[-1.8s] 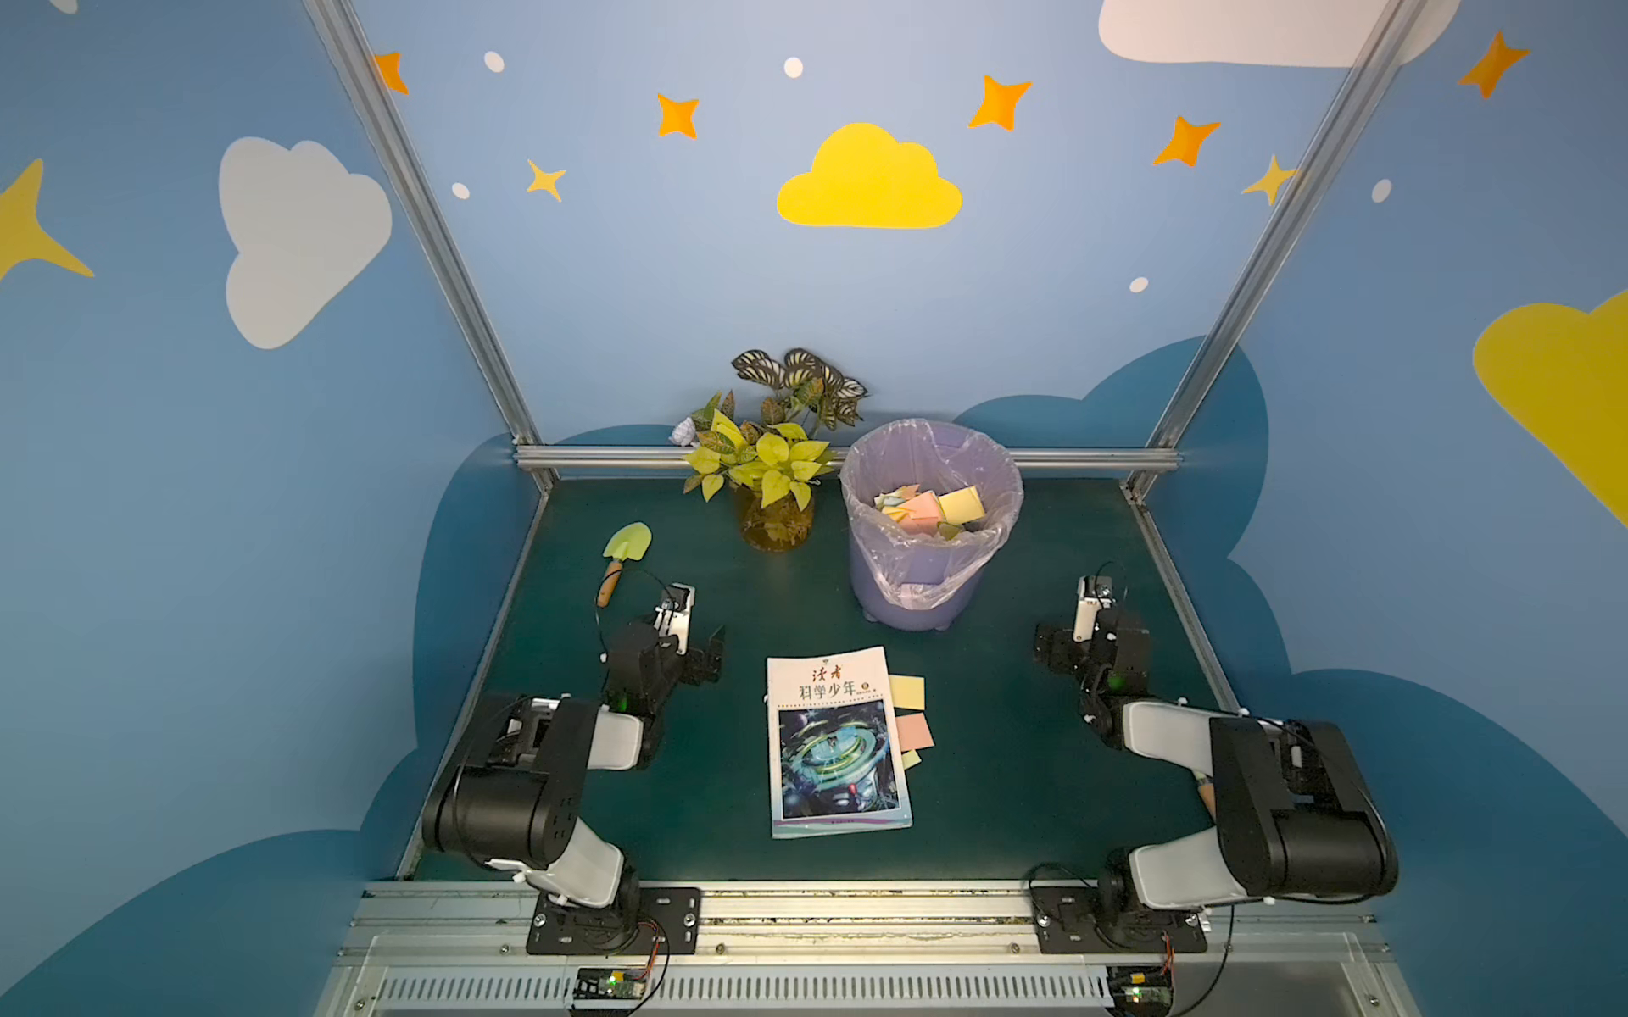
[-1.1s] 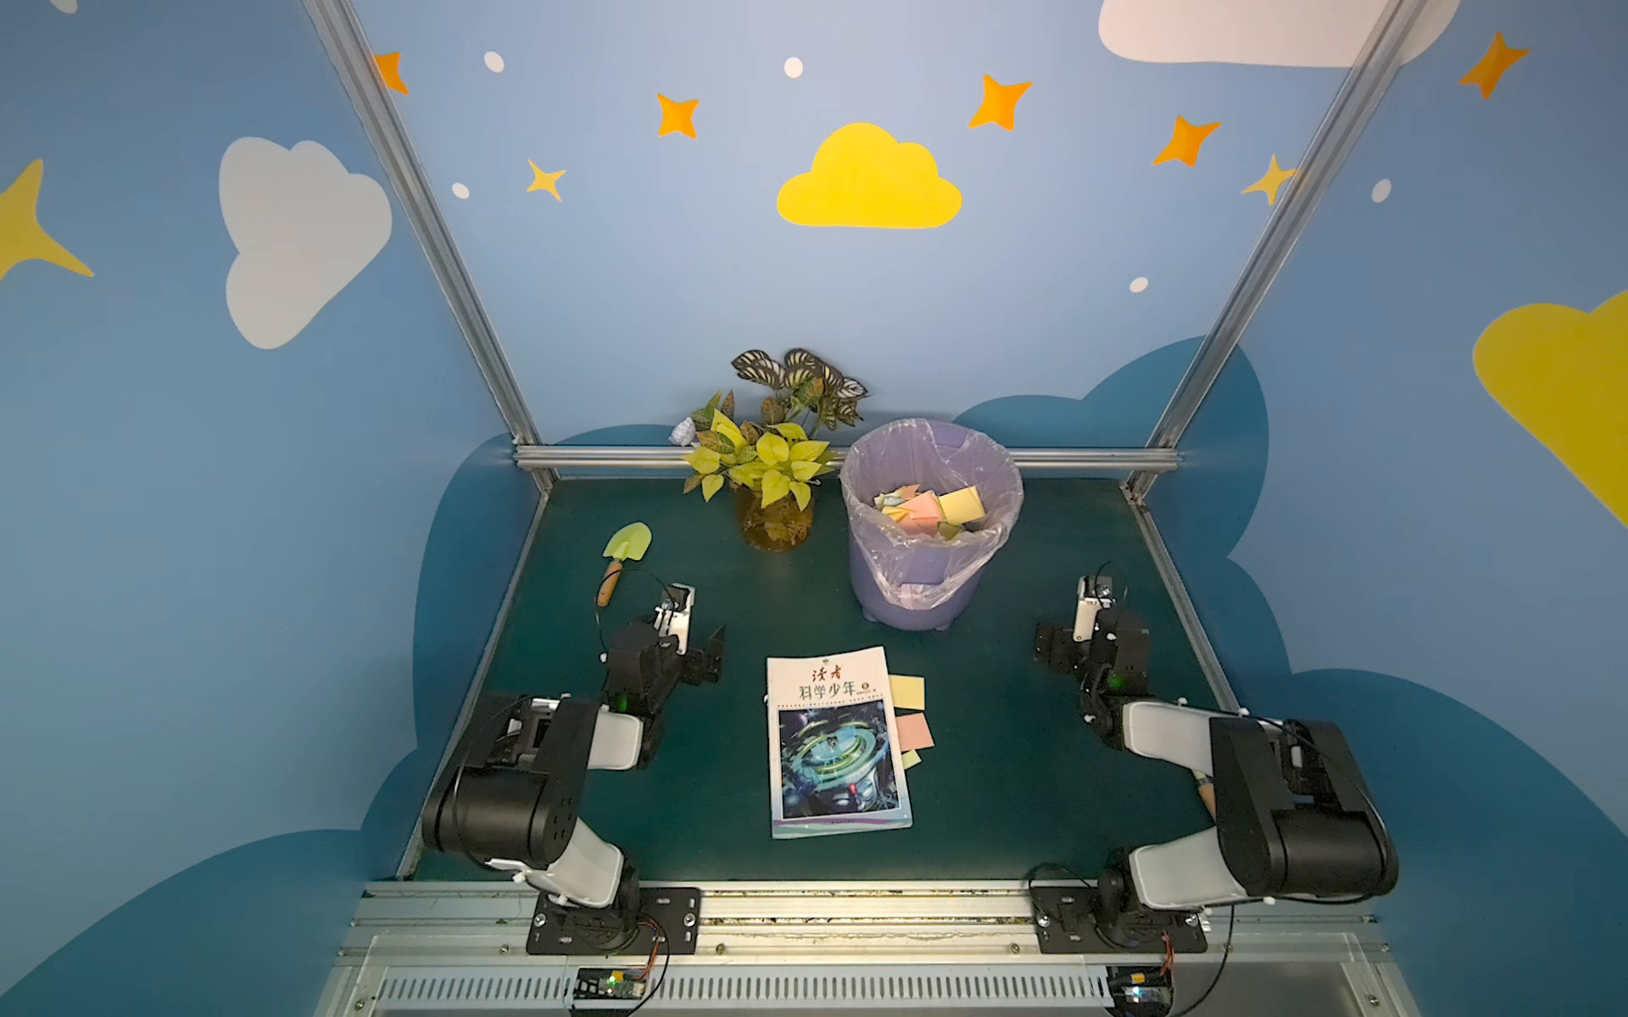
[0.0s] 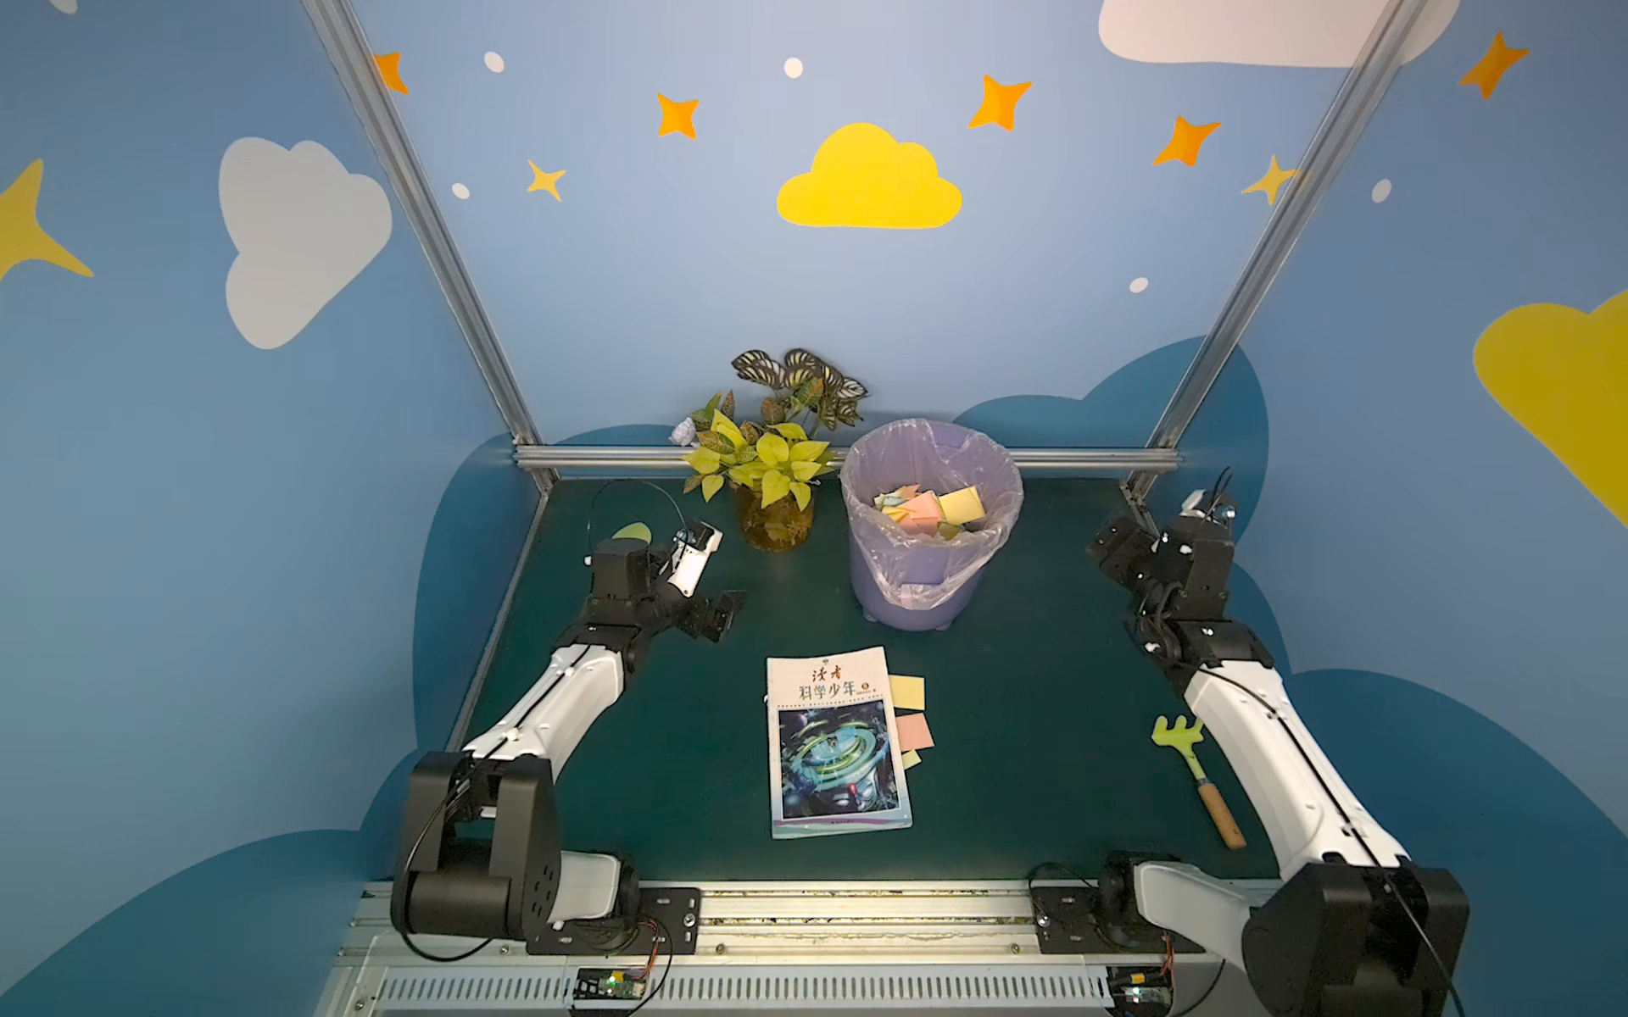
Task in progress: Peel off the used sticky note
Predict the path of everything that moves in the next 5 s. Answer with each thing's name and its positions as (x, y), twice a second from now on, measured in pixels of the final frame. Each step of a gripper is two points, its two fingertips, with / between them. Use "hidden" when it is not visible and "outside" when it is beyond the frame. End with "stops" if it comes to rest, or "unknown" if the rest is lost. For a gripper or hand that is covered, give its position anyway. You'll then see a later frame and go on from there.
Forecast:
illustrated magazine: (837, 740) (837, 740) (837, 740) (837, 739) (837, 736) (835, 734) (824, 730) (813, 726) (790, 721) stops
left gripper: (722, 636)/(743, 595) (739, 678)/(755, 649) (756, 720)/(768, 703) (762, 736)/(771, 724) (760, 734)/(768, 723) (752, 728)/(760, 718) (723, 706)/(732, 695) (694, 685)/(703, 673) (687, 680)/(698, 667) (716, 704)/(724, 693) (712, 713)/(720, 703)
right gripper: (1089, 554)/(1119, 516) (1001, 619)/(1016, 581) (913, 684)/(914, 645) (873, 714)/(869, 676) (866, 723)/(864, 685) (848, 727)/(848, 690) (790, 714)/(790, 685) (733, 702)/(733, 679) (698, 695)/(698, 676) (819, 684)/(819, 658) (868, 690)/(868, 660)

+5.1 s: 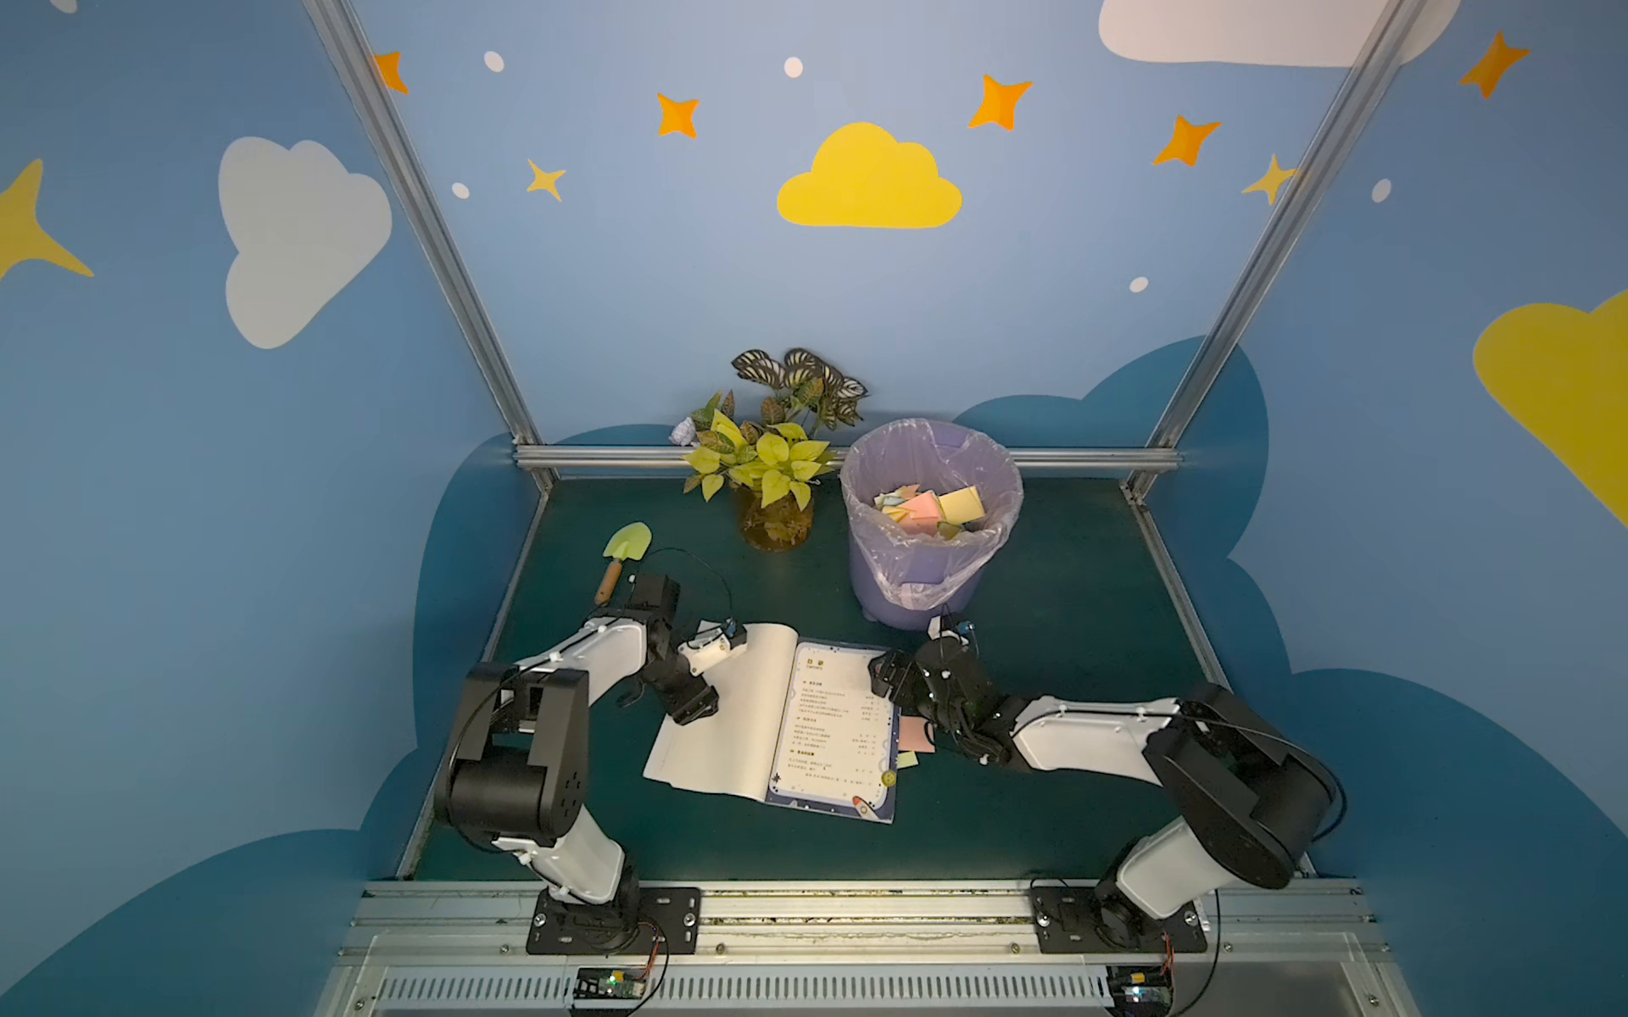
left gripper: (710, 714)/(717, 704) (710, 714)/(717, 704) (710, 714)/(717, 704) (697, 700)/(705, 689) (682, 684)/(690, 674) (702, 683)/(709, 673) (751, 684)/(759, 675) (806, 684)/(815, 676) (850, 683)/(860, 675) stops
right gripper: (872, 692)/(872, 661) (850, 695)/(849, 666) (824, 692)/(822, 671) (788, 692)/(786, 673) (730, 685)/(728, 672) (732, 696)/(727, 679) (795, 698)/(789, 677) (869, 697)/(864, 673) (926, 696)/(922, 670) (915, 693)/(913, 677) (910, 694)/(910, 683)

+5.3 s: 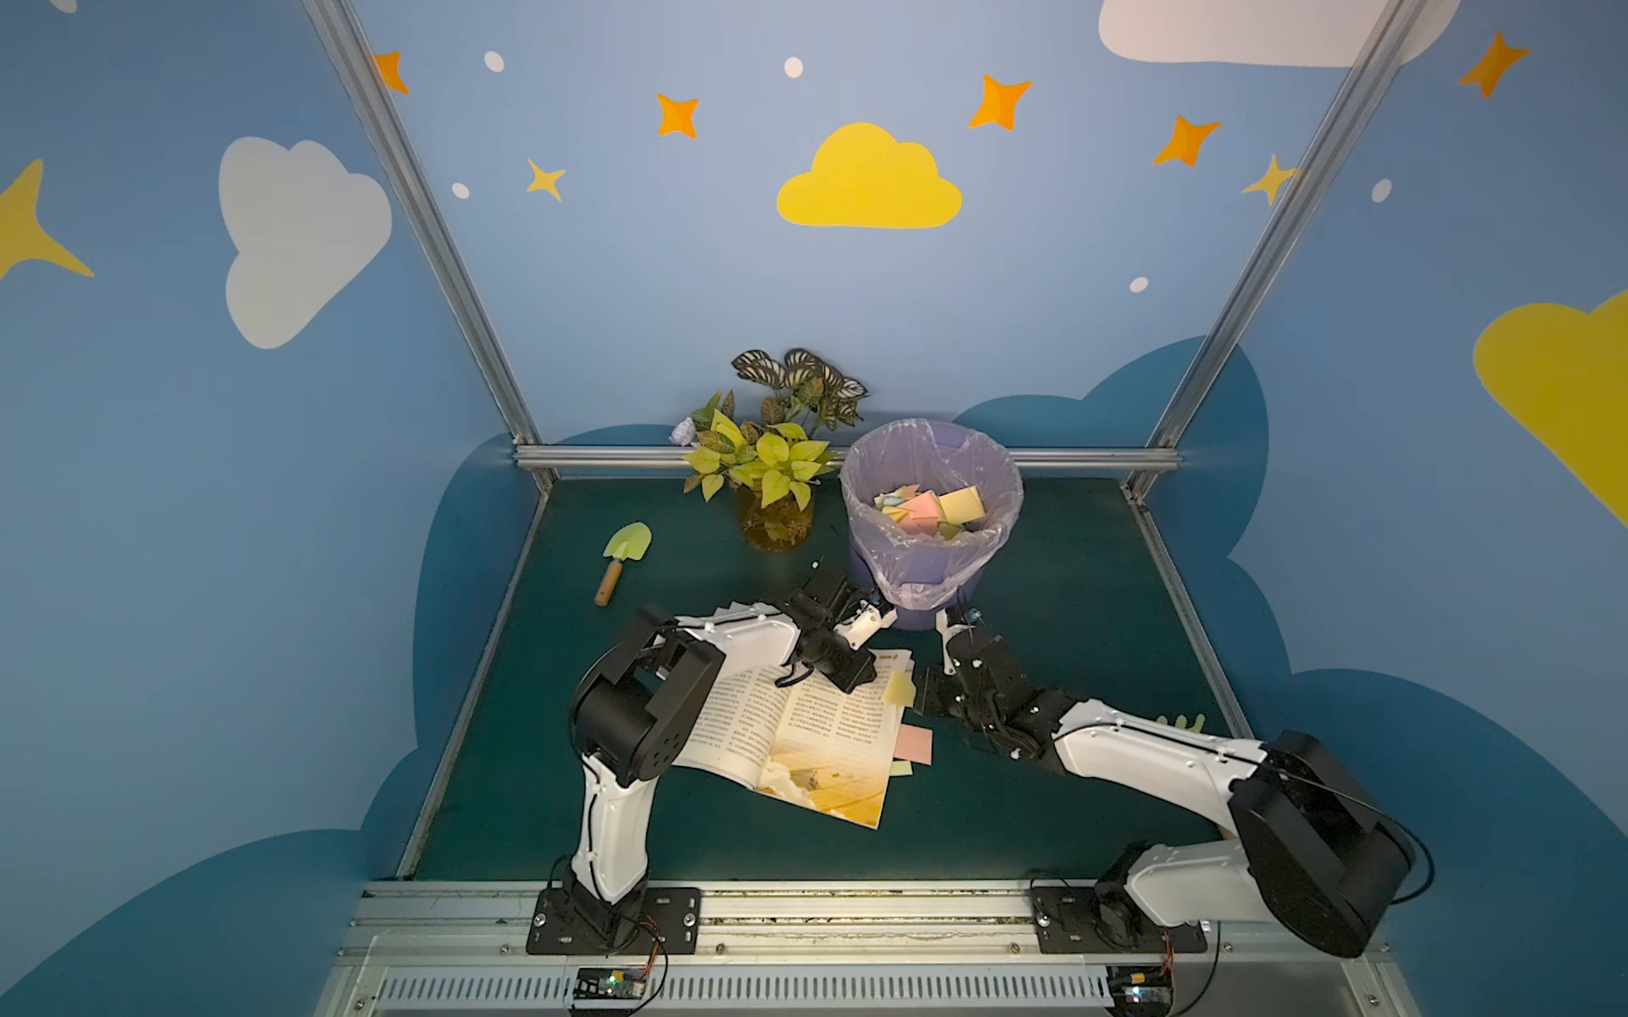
yellow sticky note: (903, 689) (902, 710) (908, 727) (938, 722) (965, 686) (988, 603) (996, 504) (1021, 445) (943, 465) (919, 486) hidden
pink sticky note: (911, 742) (905, 762) (900, 778) stops
small green sticky note: (900, 768) (891, 785) (883, 798) stops
left gripper: (867, 684)/(875, 674) (862, 704)/(871, 694) (857, 720)/(867, 709) (852, 717)/(862, 707) (823, 693)/(832, 683) (785, 670)/(793, 661) (770, 689)/(777, 681) (756, 689)/(764, 680) stops
right gripper: (913, 697)/(913, 686) (909, 719)/(909, 709) (915, 736)/(915, 726) (952, 725)/(952, 715) (981, 687)/(981, 677) (1005, 603)/(1005, 593) (1011, 504)/(1012, 494) (1034, 450)/(1036, 440) (947, 465)/(947, 455) (915, 477)/(913, 447) (883, 510)/(873, 469)

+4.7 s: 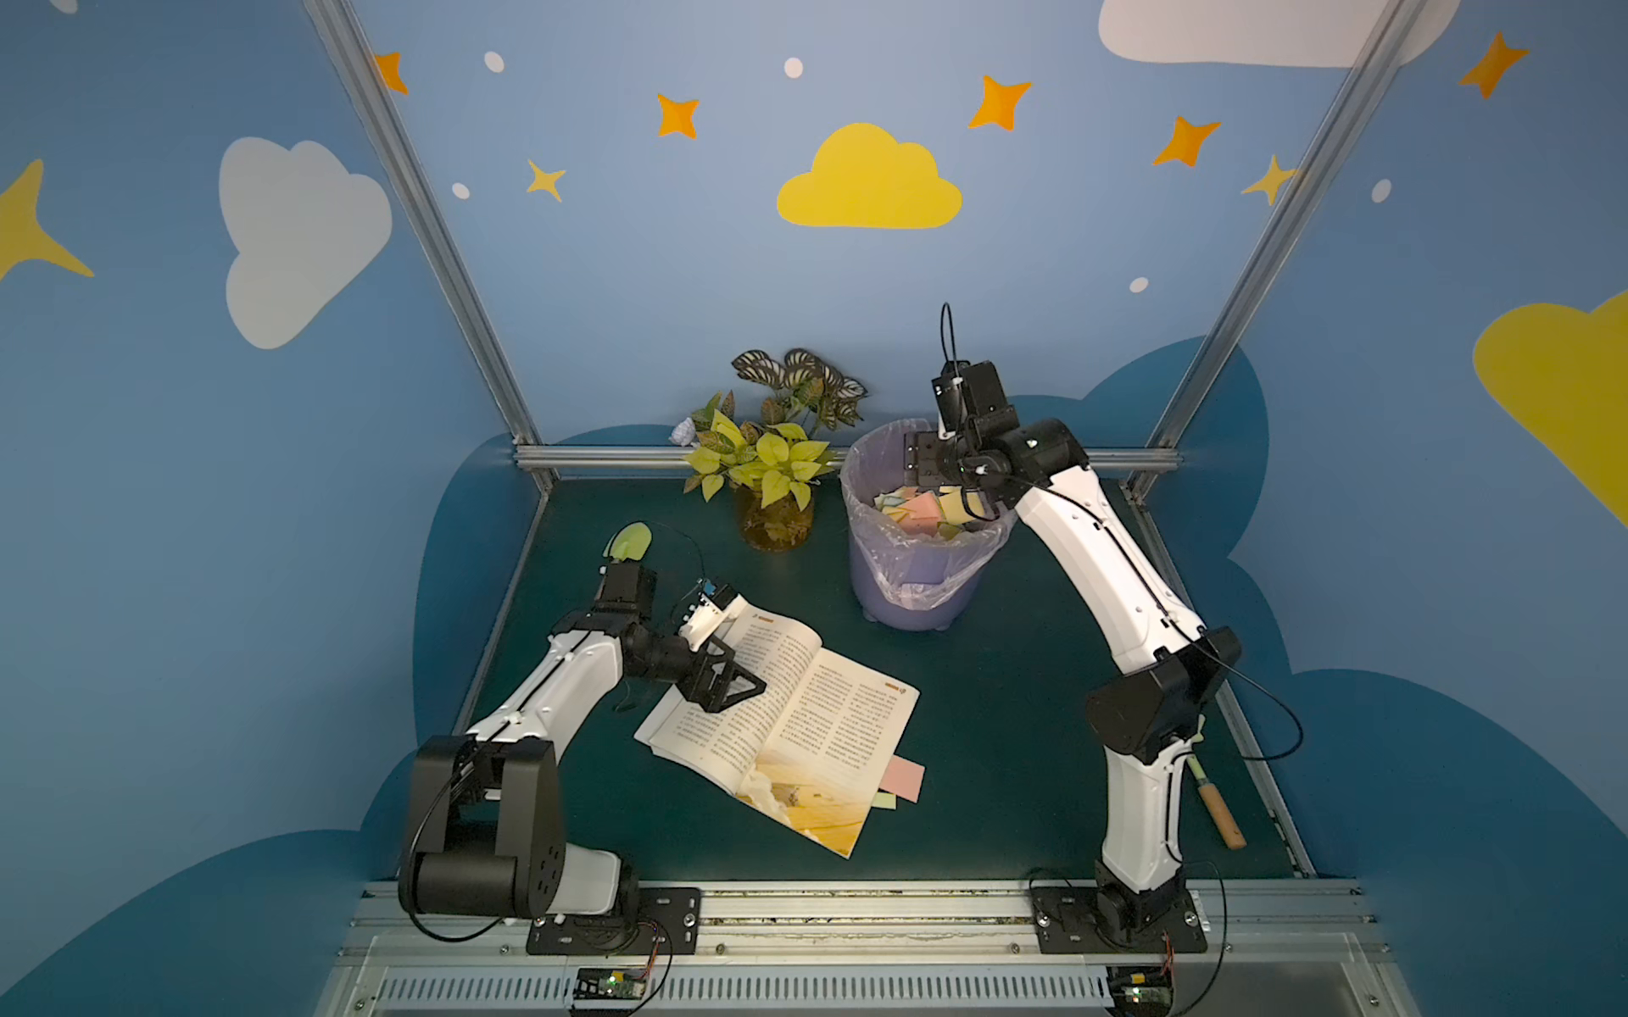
illustrated magazine: (784, 725) (784, 725) (784, 725) (784, 725) (784, 725) (784, 725) (784, 725) (784, 725) (754, 730) stops
yellow sticky note: (918, 498) hidden hidden hidden hidden hidden (946, 529) stops
left gripper: (758, 694)/(766, 684) (756, 694)/(764, 684) (756, 692)/(763, 682) (756, 692)/(763, 681) (751, 692)/(759, 682) (745, 693)/(753, 683) (737, 703)/(745, 693) (723, 746)/(733, 736) (703, 775)/(713, 765) stops
right gripper: (911, 483)/(908, 440) (864, 527)/(849, 489) (885, 539)/(869, 500) (929, 537)/(924, 495) (930, 591)/(928, 546) (919, 660)/(917, 611) (904, 716)/(902, 667) (869, 725)/(873, 683) (828, 717)/(830, 675) (830, 735)/(830, 689) (822, 766)/(822, 723)

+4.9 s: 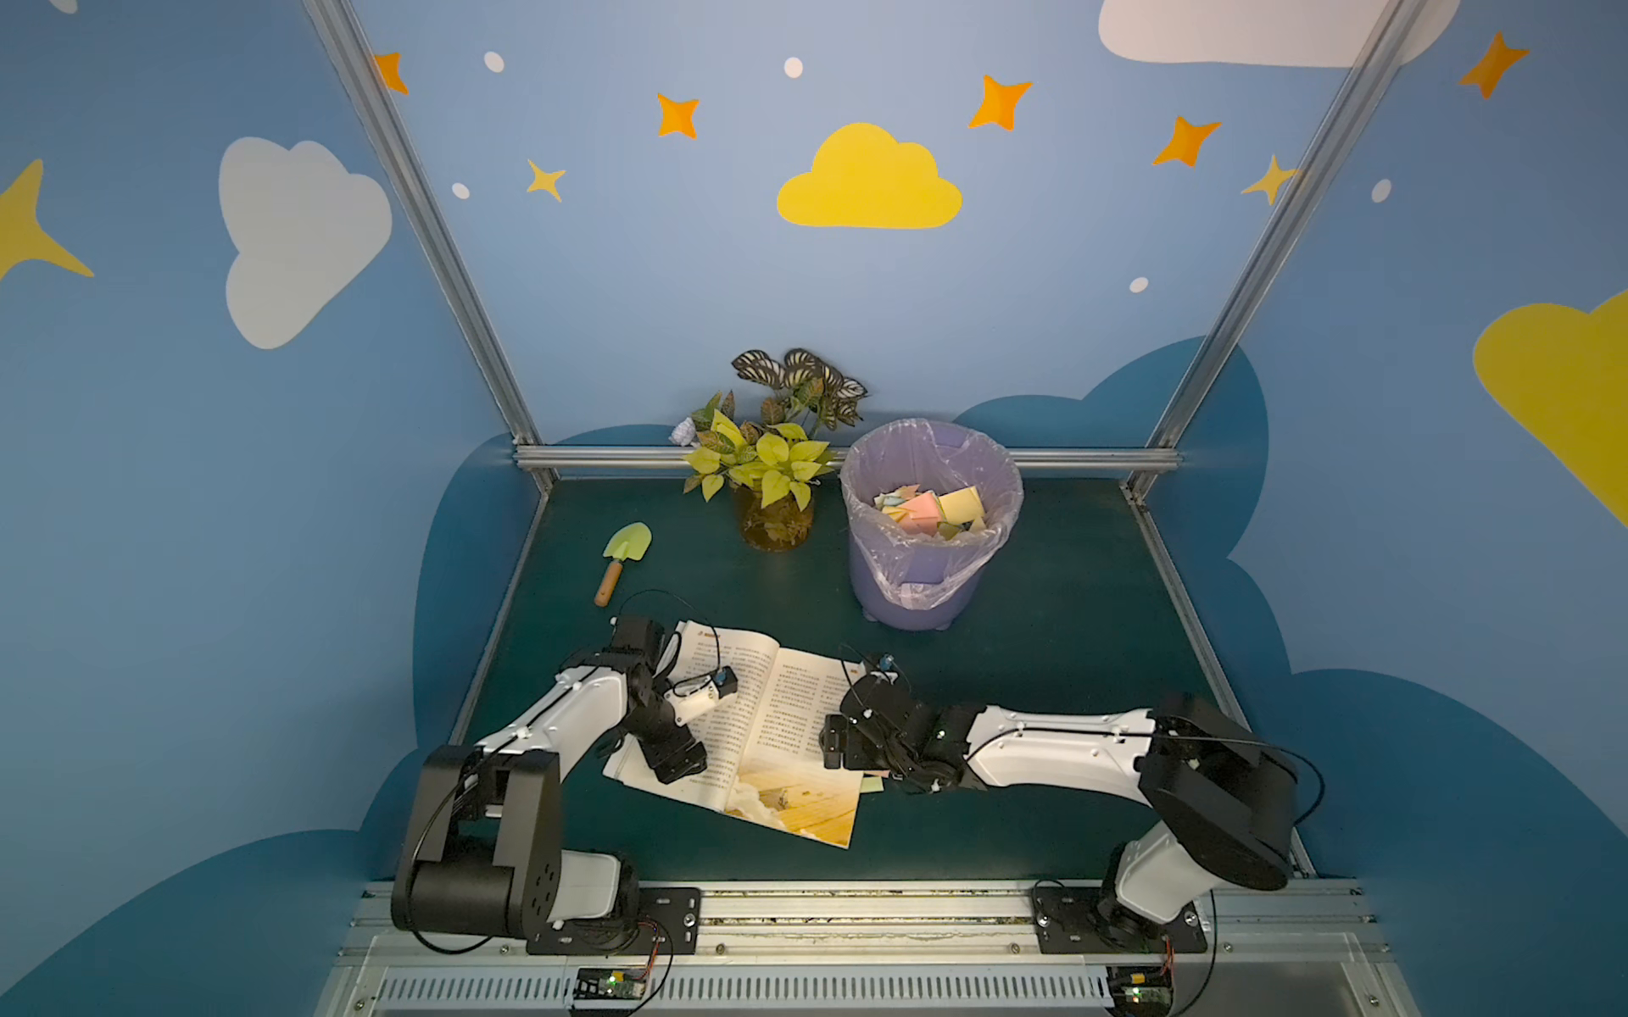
left gripper: (697, 773)/(707, 763) (697, 772)/(707, 762) (697, 771)/(707, 761) (697, 758)/(707, 748) (683, 727)/(693, 717) (673, 698)/(683, 688) (674, 683)/(684, 673) (705, 694)/(715, 683) (733, 703)/(743, 693) (758, 711)/(768, 701) (784, 720)/(794, 709)
right gripper: (824, 765)/(824, 722) (814, 766)/(811, 726) (803, 767)/(799, 731) (788, 765)/(780, 734) (747, 746)/(737, 721) (690, 733)/(680, 712) (665, 746)/(656, 729) (747, 742)/(730, 712) (800, 746)/(781, 714) (839, 753)/(821, 723) (878, 760)/(862, 732)

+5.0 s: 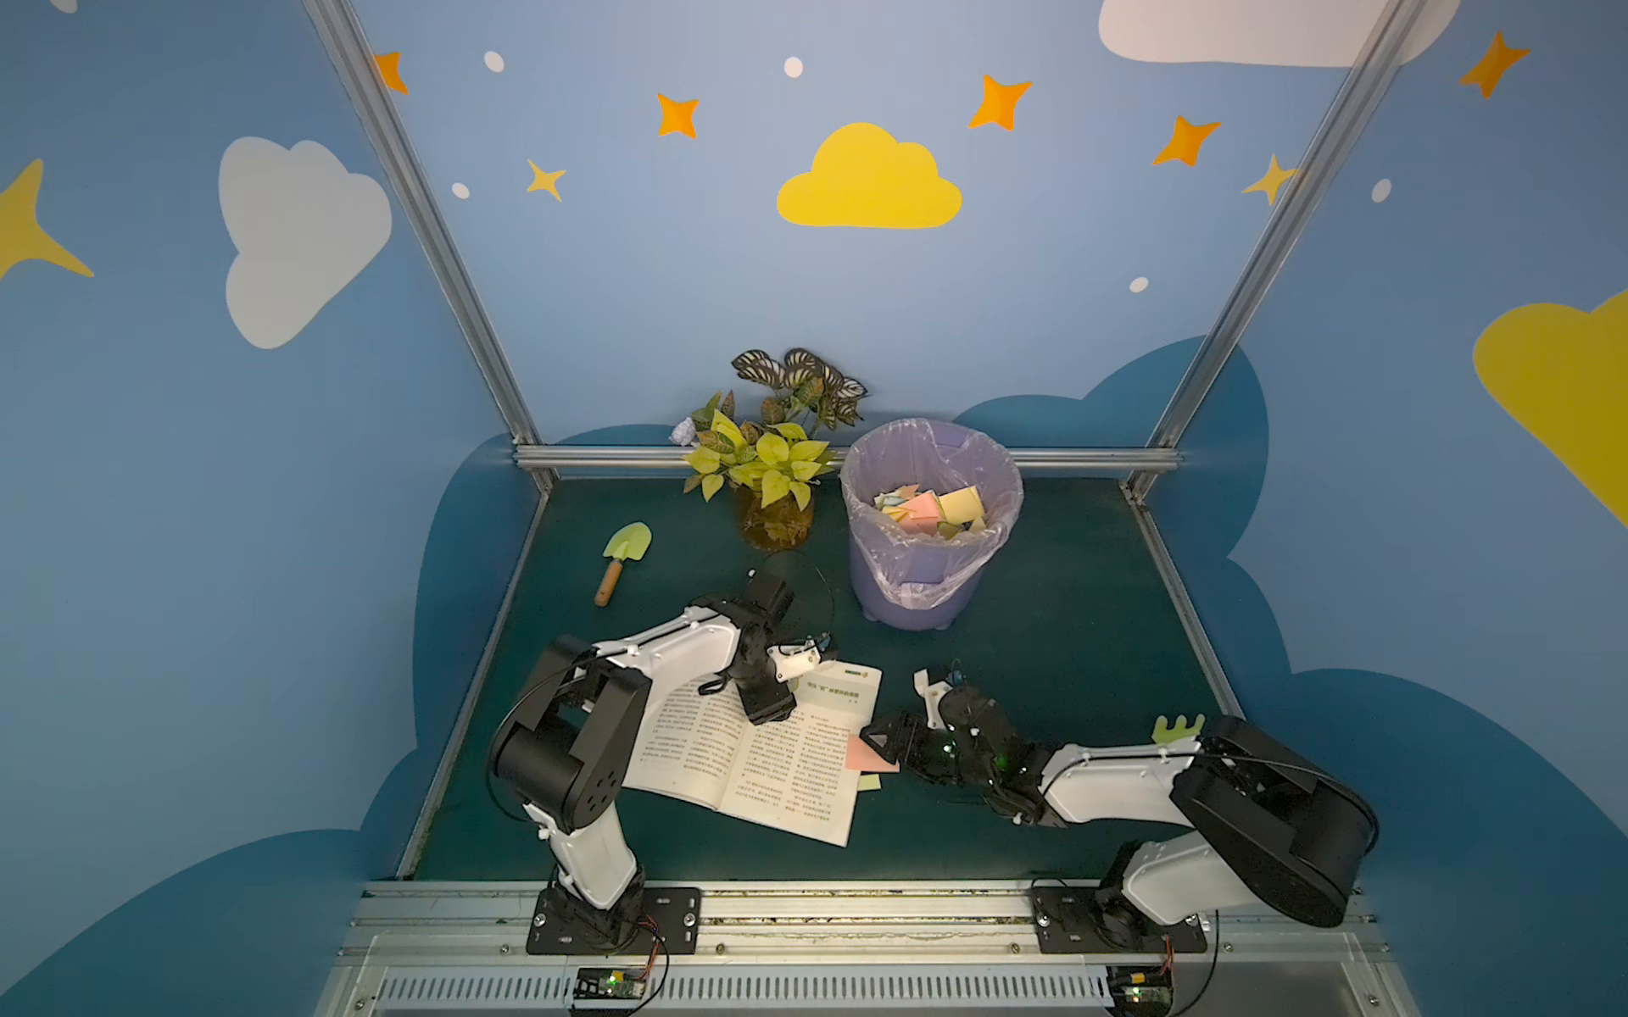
pink sticky note: (872, 755) (866, 754) (852, 759) (832, 773) (840, 782) (928, 682) (976, 521) (956, 474) (927, 505) stops
left gripper: (784, 720)/(794, 709) (801, 720)/(811, 709) (813, 720)/(823, 709) (817, 719)/(827, 709) (817, 717)/(827, 707) (792, 694)/(802, 684) (748, 703)/(759, 693) (722, 720)/(732, 710) (707, 722)/(718, 712) stops
right gripper: (878, 760)/(862, 732) (873, 751)/(866, 732) (856, 753)/(854, 740) (831, 769)/(828, 756) (845, 770)/(839, 756) (941, 673)/(936, 661) (985, 525)/(985, 513) (955, 475)/(956, 452) (914, 490)/(912, 450) (887, 520)/(879, 476) (895, 536)/(879, 495)

